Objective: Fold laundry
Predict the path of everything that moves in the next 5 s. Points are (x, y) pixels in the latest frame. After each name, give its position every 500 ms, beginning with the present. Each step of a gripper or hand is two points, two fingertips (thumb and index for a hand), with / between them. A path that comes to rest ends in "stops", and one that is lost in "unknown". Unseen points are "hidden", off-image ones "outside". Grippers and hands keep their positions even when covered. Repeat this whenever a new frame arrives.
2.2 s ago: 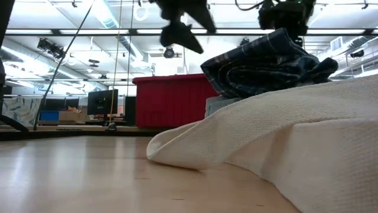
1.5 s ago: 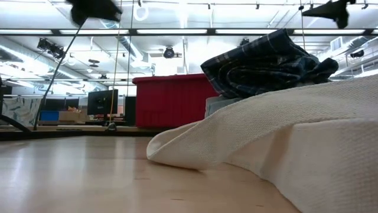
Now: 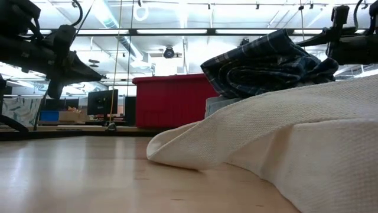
dark blue plaid garment: (267, 67) (267, 67) (267, 67) (267, 67) (267, 67) (267, 67) (270, 68) (272, 69) (269, 71) (266, 73) (260, 78)
grey folded garment: (258, 105) (258, 105) (258, 105) (258, 105) (258, 105) (258, 105) (258, 105) (256, 105) (253, 106) (249, 106) (247, 110)
robot's left gripper: (101, 78)/(101, 78) (101, 78)/(101, 77) (104, 61)/(104, 60) (105, 28)/(105, 27) outside (182, 40)/(186, 26) (212, 85)/(222, 52) (226, 105)/(241, 76) (228, 96)/(239, 67) (244, 66)/(249, 44) (233, 99)/(248, 68)
robot's right gripper: (290, 49)/(289, 62) (290, 48)/(289, 62) (291, 41)/(289, 55) (300, 38)/(298, 51) outside/(303, 14) (279, 17)/(282, 27) (292, 72)/(289, 80) (268, 107)/(266, 109) (259, 87)/(260, 91) (277, 44)/(278, 59) (289, 95)/(290, 107)

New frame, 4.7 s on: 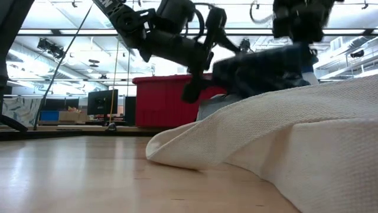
dark blue plaid garment: (265, 73) (262, 80) (262, 72) (254, 64) (245, 79) (243, 83) (243, 83) (243, 87) (242, 93) (239, 90) (235, 84)
grey folded garment: (248, 106) (249, 110) (250, 101) (245, 97) (238, 108) (237, 109) (237, 109) (237, 109) (236, 112) (233, 109) (231, 104)
robot's left gripper: (239, 84)/(250, 57) (236, 114)/(252, 85) (253, 72)/(254, 69) (239, 70)/(242, 64) (227, 87)/(236, 69) (190, 75)/(198, 61) (239, 51)/(249, 42) (255, 75)/(264, 81) (247, 97)/(252, 113) (233, 103)/(236, 107) (233, 77)/(234, 77)
robot's right gripper: (291, 63)/(292, 75) (278, 99)/(280, 110) (288, 69)/(292, 84) (311, 55)/(320, 78) (290, 59)/(302, 93) (284, 66)/(299, 99) (275, 72)/(289, 102) (275, 70)/(289, 100) (274, 69)/(287, 100) (270, 40)/(279, 71) (278, 42)/(291, 71)

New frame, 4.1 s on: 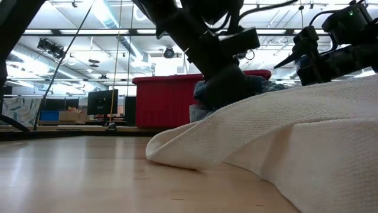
dark blue plaid garment: (242, 94) (238, 88) (234, 83) (230, 77) (229, 85) (228, 89) (229, 93) (224, 75) (215, 65) (204, 57) (194, 49)
grey folded garment: (235, 113) (233, 108) (230, 104) (228, 99) (232, 112) stops
robot's left gripper: (247, 100)/(253, 116) (238, 94)/(239, 96) (231, 77)/(232, 77) (232, 74)/(234, 73) (231, 75)/(232, 74) (231, 78)/(232, 78) (239, 85)/(240, 84) (229, 73)/(232, 71) (222, 3)/outside (207, 12)/(208, 5) (161, 29)/(162, 24)
robot's right gripper: (274, 69)/(287, 99) (272, 35)/(282, 66) (273, 42)/(286, 72) (257, 72)/(269, 98) (237, 53)/(243, 79) (231, 55)/(246, 76) (226, 93)/(243, 108) (231, 94)/(232, 95) (248, 73)/(249, 74) (230, 28)/(231, 30) (197, 21)/(197, 22)

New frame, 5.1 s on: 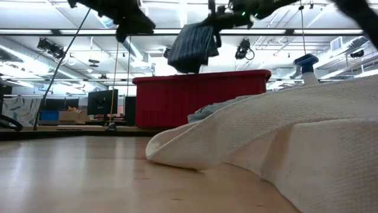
human hand: outside outside outside outside outside (321, 13)/(341, 5) (358, 7)/(364, 3) outside outside outside outside
robot's left gripper: (155, 31)/(156, 27) (147, 36)/(149, 32) (145, 40)/(146, 36) (145, 40)/(146, 37) (144, 42)/(145, 38) (144, 42)/(145, 38) (144, 41)/(145, 38) (144, 41)/(145, 37) (186, 56)/(186, 50) (215, 77)/(218, 71) (216, 124)/(222, 120)
robot's right gripper: (194, 26)/(195, 28) (196, 61)/(196, 62) (202, 84)/(203, 85) (200, 84)/(201, 85) (196, 84)/(197, 85) (200, 87)/(207, 93) (214, 88)/(227, 92) (207, 65)/(220, 70) (222, 45)/(233, 58) (241, 58)/(256, 76) (258, 86)/(278, 105)

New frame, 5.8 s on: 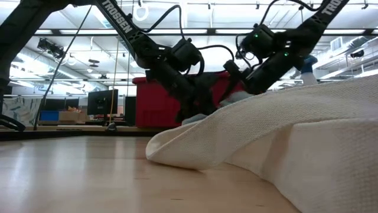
grey folded garment: (222, 111) (218, 86) (211, 63) (206, 69) hidden hidden hidden hidden hidden hidden hidden
robot's left gripper: (217, 128)/(223, 124) (202, 85)/(205, 77) (184, 46)/(186, 40) (182, 46)/(184, 39) (175, 54)/(177, 48) (171, 59)/(173, 53) (171, 57)/(173, 51) (187, 48)/(188, 41) (216, 76)/(219, 69) (242, 89)/(245, 87) (252, 109)/(258, 119)
robot's right gripper: (217, 104)/(231, 120) (220, 92)/(222, 94) (209, 46)/(210, 48) (204, 48)/(204, 49) (208, 86)/(209, 88) (219, 96)/(225, 101) (231, 84)/(243, 87) (223, 38)/(231, 50) (238, 40)/(247, 54) (255, 79)/(268, 93) (258, 75)/(271, 92)

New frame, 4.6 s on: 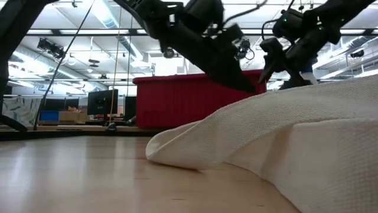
black garment: hidden hidden hidden (224, 112) (224, 102) (235, 93) (245, 100) (217, 72) (210, 58) hidden hidden
robot's left gripper: (250, 90)/(254, 90) (249, 116)/(254, 127) (244, 124)/(247, 129) (234, 102)/(234, 102) (231, 88)/(232, 88) (248, 72)/(249, 72) (244, 42)/(249, 31) (205, 19)/(209, 9) (204, 20)/(206, 14) (193, 8)/(195, 1) (187, 19)/(189, 13)
robot's right gripper: (257, 84)/(270, 98) (258, 72)/(270, 89) (257, 57)/(268, 76) (264, 55)/(277, 76) (262, 73)/(272, 98) (251, 92)/(258, 116) (239, 96)/(240, 99) (220, 47)/(220, 50) (217, 38)/(218, 40) (209, 74)/(210, 76) (217, 83)/(220, 86)

